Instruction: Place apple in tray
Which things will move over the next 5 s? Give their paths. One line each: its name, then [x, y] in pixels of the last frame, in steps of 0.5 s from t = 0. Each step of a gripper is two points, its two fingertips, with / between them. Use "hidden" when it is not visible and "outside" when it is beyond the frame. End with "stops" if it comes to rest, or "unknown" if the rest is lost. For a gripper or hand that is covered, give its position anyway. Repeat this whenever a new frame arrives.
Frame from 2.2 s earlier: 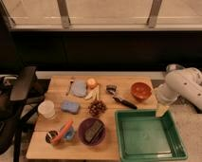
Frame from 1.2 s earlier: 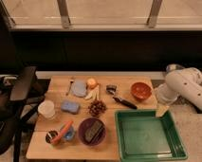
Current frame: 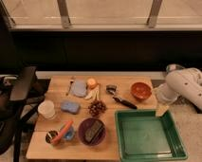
robot's right gripper: [157, 115]/[151, 94] [142, 107]/[138, 86] [131, 103]/[127, 82] [130, 103]/[127, 82] [122, 97]/[118, 77] [105, 92]/[100, 73] [97, 92]/[92, 74] [97, 91]/[93, 73] [93, 89]/[91, 71] [91, 89]/[90, 72] [90, 90]/[89, 74]

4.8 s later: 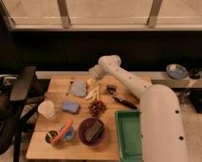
orange-red apple: [92, 83] [92, 83] [92, 83] [92, 80] [95, 79] [103, 87] [112, 94] [112, 94] [116, 98] [123, 107] [131, 115]
robot's right gripper: [91, 89]/[90, 73] [90, 90]/[89, 76] [89, 87]/[89, 81] [89, 84]/[89, 80] [91, 83]/[91, 79] [101, 93]/[100, 88] [109, 99]/[108, 94] [109, 98]/[108, 94] [112, 104]/[111, 99] [121, 112]/[121, 107] [128, 119]/[128, 114]

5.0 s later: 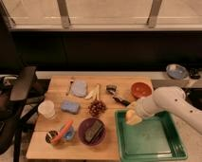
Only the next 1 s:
orange-red apple: [131, 115] [137, 120] [141, 122]
robot's right gripper: [128, 119]/[128, 114] [133, 126]/[133, 117] [137, 134]/[139, 112]

